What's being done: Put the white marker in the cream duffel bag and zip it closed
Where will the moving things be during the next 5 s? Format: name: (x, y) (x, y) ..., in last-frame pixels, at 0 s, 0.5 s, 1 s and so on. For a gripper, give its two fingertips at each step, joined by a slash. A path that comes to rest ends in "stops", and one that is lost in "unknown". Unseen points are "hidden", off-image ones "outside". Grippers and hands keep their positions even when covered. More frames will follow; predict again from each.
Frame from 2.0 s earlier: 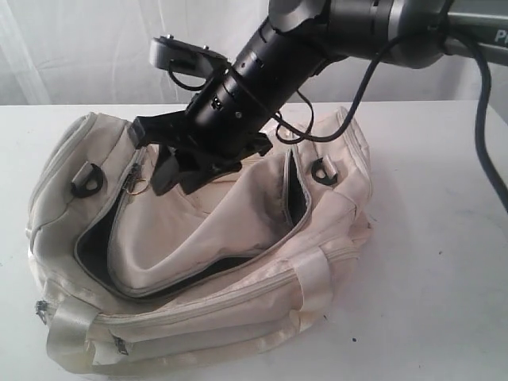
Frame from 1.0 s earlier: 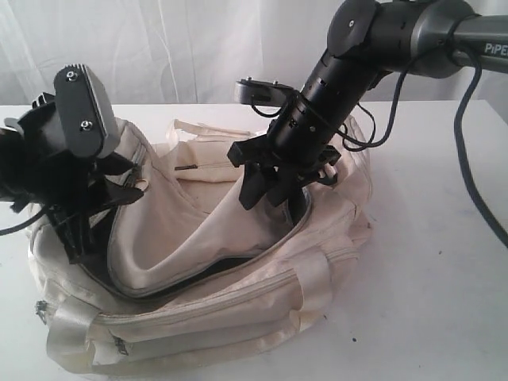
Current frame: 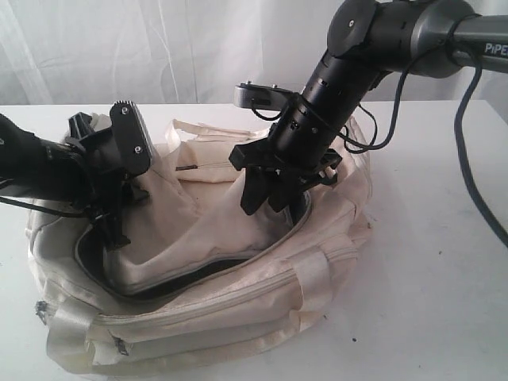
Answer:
robot's left gripper: (90, 113)/(108, 137) (89, 128)/(92, 131) (42, 48)/(46, 53) (62, 79)/(65, 83) (38, 93)/(42, 96) (48, 112)/(52, 115) (48, 109)/(52, 113) (48, 109)/(52, 112) (48, 109)/(51, 112) (50, 112)/(53, 116) (50, 115)/(54, 119)
robot's right gripper: (243, 211)/(270, 208) (243, 211)/(270, 208) (238, 194)/(265, 191) (211, 142)/(232, 162) (187, 91)/(204, 118) (153, 91)/(180, 115) (174, 138)/(204, 156) (134, 127)/(166, 147) (106, 150)/(139, 169) (103, 165)/(124, 176) (126, 172)/(126, 172)

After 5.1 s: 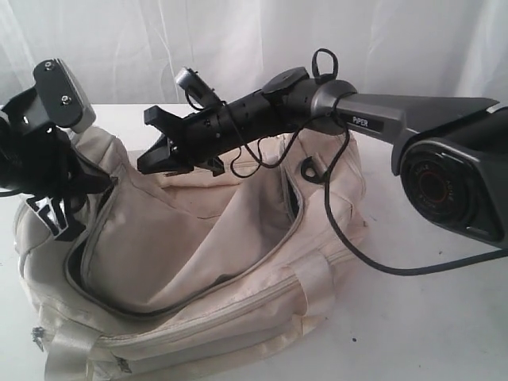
robot's left gripper: (53, 121)/(56, 125) (59, 135)/(62, 139) (57, 132)/(61, 135) (93, 155)/(96, 158) (89, 181)/(91, 184) (68, 163)/(92, 185) outside/(49, 103) outside/(34, 82) outside/(41, 135) (11, 135)/(25, 135) (1, 138)/(36, 140)
robot's right gripper: (135, 169)/(135, 169) (136, 177)/(155, 182) (159, 138)/(182, 125) (167, 158)/(191, 153) (158, 152)/(181, 151) (201, 170)/(226, 160) (203, 170)/(230, 160) (158, 255)/(180, 232) (138, 237)/(163, 215) (137, 222)/(138, 221) (178, 243)/(178, 242)

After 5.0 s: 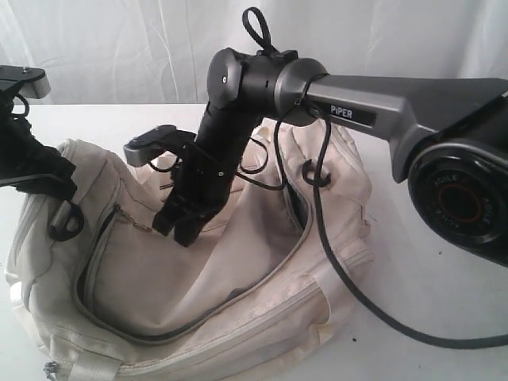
robot's left gripper: (1, 138)/(36, 140) (1, 139)/(36, 140) (0, 134)/(36, 136) (0, 134)/(36, 136) (0, 134)/(36, 136) (0, 134)/(36, 136) outside/(44, 144) outside/(39, 68) (35, 117)/(79, 115) (48, 117)/(56, 116) (47, 115)/(55, 115)
robot's right gripper: (178, 243)/(178, 242) (173, 174)/(191, 178) (166, 263)/(176, 240) (154, 256)/(173, 234) (137, 242)/(155, 223) (141, 222)/(142, 221) (154, 231)/(155, 230) (160, 241)/(161, 241) (162, 244)/(162, 243) (141, 227)/(142, 226) (106, 298)/(106, 296)

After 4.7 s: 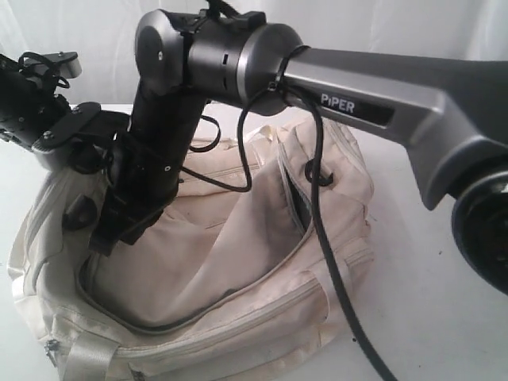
cream duffel bag: (191, 249) (191, 249) (193, 249) (204, 243) (204, 242) (205, 242) (207, 240) (210, 239) (205, 231) (201, 227) (197, 230)
robot's left gripper: (48, 116)/(56, 115) (44, 116)/(52, 115) (41, 113)/(50, 113) (20, 97)/(50, 99) (54, 55)/(73, 79) (169, 163)/(171, 213) (173, 160)/(177, 185) (168, 172)/(170, 177) (94, 172)/(97, 176) (82, 154)/(86, 158) (120, 107)/(154, 140)
robot's right gripper: (125, 243)/(126, 242) (106, 313)/(107, 312) (230, 315)/(231, 313) (278, 269)/(279, 268) (243, 242)/(243, 241) (285, 255)/(286, 254) (282, 249)/(283, 248) (286, 235)/(287, 234) (324, 181)/(325, 180) (365, 159)/(366, 159) (332, 162)/(333, 162)

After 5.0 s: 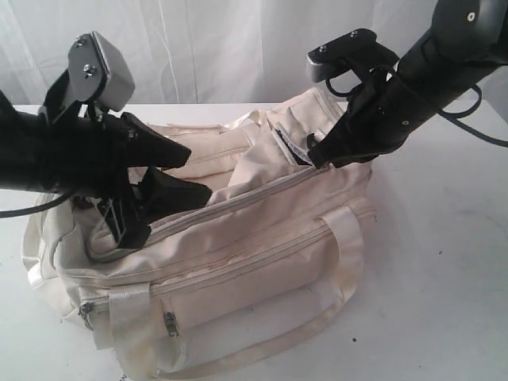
cream duffel bag: (197, 230) (197, 230) (196, 230) (188, 233) stops
robot's left gripper: (120, 107)/(154, 140) (191, 131)/(219, 167) (225, 137)/(231, 143) (202, 143)/(208, 148) (198, 143)/(204, 148) (223, 102)/(255, 123) (227, 130)/(237, 137) (249, 141)/(254, 144) (248, 140)/(253, 144) (245, 136)/(250, 140) (241, 148)/(247, 152)
robot's right gripper: (332, 162)/(333, 162) (330, 170)/(331, 170) (318, 170)/(319, 170) (319, 149)/(320, 149) (316, 136)/(317, 136) (321, 144)/(321, 143) (320, 140)/(321, 140) (313, 149)/(314, 148) (308, 146)/(308, 146) (300, 138)/(300, 137) (302, 124)/(303, 124)

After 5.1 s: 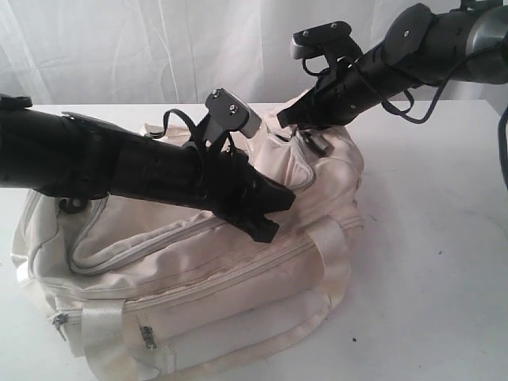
robot's left gripper: (241, 154)/(246, 158) (230, 152)/(262, 173) outside outside outside outside outside outside outside outside outside
robot's right gripper: (302, 123)/(302, 123) (298, 116)/(317, 110) (446, 35)/(448, 34) outside outside outside outside outside stops

